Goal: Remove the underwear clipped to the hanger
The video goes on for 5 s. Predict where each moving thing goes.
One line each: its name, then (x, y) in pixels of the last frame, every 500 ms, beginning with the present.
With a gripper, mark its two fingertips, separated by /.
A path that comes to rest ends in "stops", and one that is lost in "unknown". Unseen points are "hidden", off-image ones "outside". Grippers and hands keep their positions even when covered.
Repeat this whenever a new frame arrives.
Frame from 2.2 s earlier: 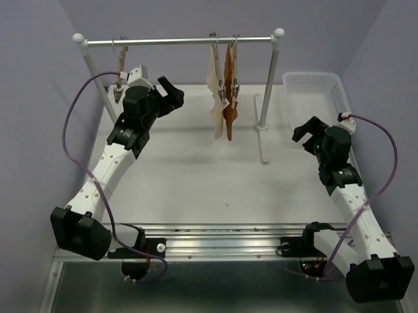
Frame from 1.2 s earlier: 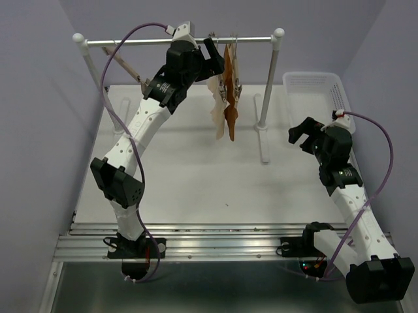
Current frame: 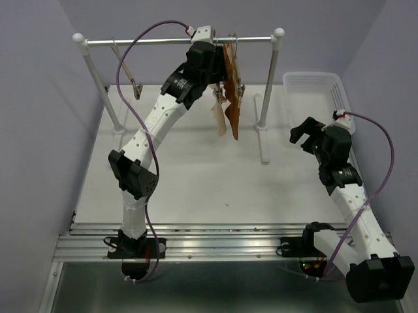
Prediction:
beige underwear: (218, 91) (213, 87) (213, 84) (209, 83) (204, 89) (198, 112) (199, 140) (209, 174) (215, 190) stops
wooden clip hanger: (217, 66) (214, 63) (212, 59) (210, 58) (205, 64) (197, 90) (194, 122) (199, 160) (203, 178) stops
robot's left gripper: (208, 72)/(225, 70) (213, 71)/(217, 70) (210, 67)/(212, 67) (209, 66)/(212, 66) (204, 76)/(207, 76) (198, 93)/(200, 93) (185, 139)/(188, 139) (194, 173)/(196, 174) (199, 187)/(200, 188) (202, 186)/(203, 188) (202, 185)/(203, 186)
robot's right gripper: (293, 129)/(313, 138) (294, 129)/(314, 138) (294, 129)/(314, 138) (293, 129)/(313, 138) (292, 130)/(312, 138) (284, 132)/(304, 137) (265, 134)/(279, 122) (259, 122)/(260, 101) (242, 140)/(236, 125) (238, 148)/(234, 135) (238, 151)/(235, 139)

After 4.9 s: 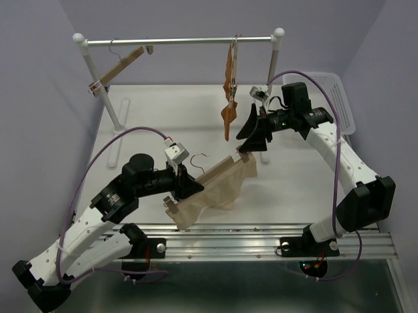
robot's right gripper: (238, 150)/(235, 138) (239, 154)/(236, 142) (238, 156)/(235, 144) (236, 153)/(235, 148) (235, 151)/(234, 147) (241, 156)/(239, 148) (244, 156)/(241, 148) (245, 160)/(242, 148) (246, 162)/(242, 146) (250, 163)/(246, 145) (249, 160)/(246, 146)

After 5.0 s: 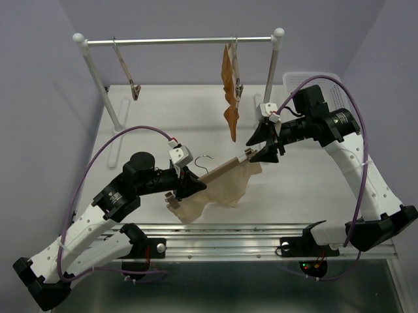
beige underwear: (218, 189) (208, 196) (196, 205) (188, 211) (194, 211) (200, 212) (204, 211) (207, 209) (210, 207) (212, 205) (217, 204)
wooden clip hanger: (211, 177) (209, 175) (208, 174) (205, 169) (206, 156) (210, 149) (217, 147) (220, 144) (224, 141) (231, 138) (233, 138)
robot's left gripper: (205, 183)/(206, 185) (205, 183)/(206, 185) (204, 183)/(205, 185) (202, 177)/(203, 179) (200, 158)/(202, 159) (211, 158)/(212, 159) (218, 156)/(220, 157) (219, 155)/(221, 156) (215, 153)/(225, 161) (203, 155)/(217, 161) (202, 161)/(215, 169)
robot's right gripper: (249, 160)/(246, 146) (248, 157)/(246, 148) (246, 156)/(245, 150) (245, 150)/(253, 128) (245, 142)/(257, 132) (233, 140)/(236, 132) (228, 139)/(229, 129) (219, 138)/(219, 136) (221, 133)/(221, 133) (229, 132)/(230, 131) (232, 137)/(232, 137)

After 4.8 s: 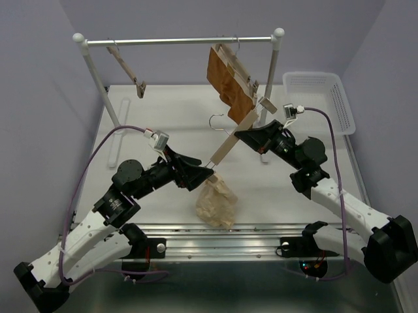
beige underwear: (216, 203) (220, 206) (221, 205) (222, 200) (221, 196) (220, 196) (219, 193) stops
wooden clip hanger: (234, 137) (231, 139) (230, 138) (232, 135) (231, 132) (229, 131) (229, 132) (229, 130) (218, 120) (184, 96) (180, 80)
robot's left gripper: (202, 160)/(213, 169) (204, 164)/(216, 172) (207, 166)/(218, 176) (208, 165)/(218, 175) (208, 165)/(218, 175) (209, 167)/(216, 173) (212, 170)/(212, 170) (210, 168)/(211, 168) (204, 160)/(205, 160) (184, 137)/(186, 137) (187, 114)/(190, 113)
robot's right gripper: (235, 132)/(235, 131) (232, 137)/(232, 136) (231, 132)/(231, 131) (232, 128)/(232, 127) (231, 124)/(231, 123) (229, 123)/(229, 123) (229, 123)/(229, 123) (229, 122)/(229, 121) (226, 122)/(227, 116) (233, 120)/(241, 112) (240, 122)/(251, 115)

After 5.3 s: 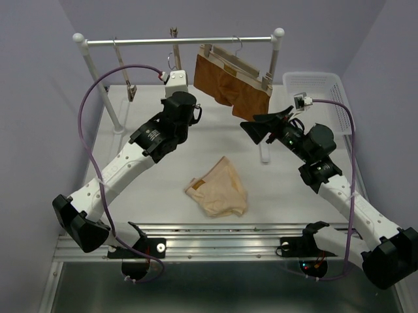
beige underwear: (219, 191) (219, 191) (219, 191) (219, 191) (219, 191) (224, 189) (284, 131) (313, 105) (308, 112) stops
wooden clip hanger: (178, 70) (163, 58) (159, 58) (163, 65) stops
robot's left gripper: (183, 108)/(186, 108) (166, 93)/(169, 93) (167, 93)/(170, 93) (160, 96)/(184, 96) (149, 117)/(173, 112) (134, 144)/(157, 136) (140, 135)/(163, 128) (134, 131)/(158, 124) (136, 129)/(160, 121) (132, 122)/(156, 113) (143, 76)/(170, 70)
robot's right gripper: (242, 121)/(254, 114) (243, 121)/(256, 115) (244, 122)/(257, 116) (242, 129)/(256, 123) (219, 166)/(234, 156) (228, 186)/(229, 186) (297, 105)/(297, 105) (327, 72)/(331, 74) (310, 88)/(332, 97) (306, 114)/(325, 125) (304, 107)/(323, 118)

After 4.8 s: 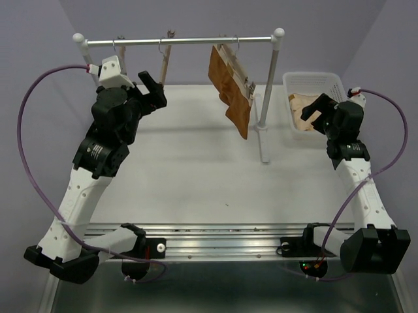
wooden clip hanger: (165, 65) (167, 66) (167, 65) (164, 63) (161, 63) (161, 77) (163, 91) (154, 81) (136, 66) stops
robot's left gripper: (134, 93)/(161, 85) (153, 74)/(178, 71) (165, 77)/(168, 77) (163, 73)/(166, 73) (160, 77)/(163, 77) (160, 91)/(163, 91) (163, 110)/(166, 110) (155, 87)/(158, 87) (140, 77)/(143, 77) (134, 77)/(142, 76) (124, 76)/(150, 73)
robot's right gripper: (305, 108)/(325, 120) (305, 107)/(324, 118) (307, 106)/(327, 116) (304, 106)/(324, 116) (304, 107)/(324, 116) (303, 107)/(323, 116) (295, 113)/(314, 120) (292, 115)/(310, 121) (295, 114)/(314, 121) (296, 114)/(316, 121) (298, 113)/(318, 120)

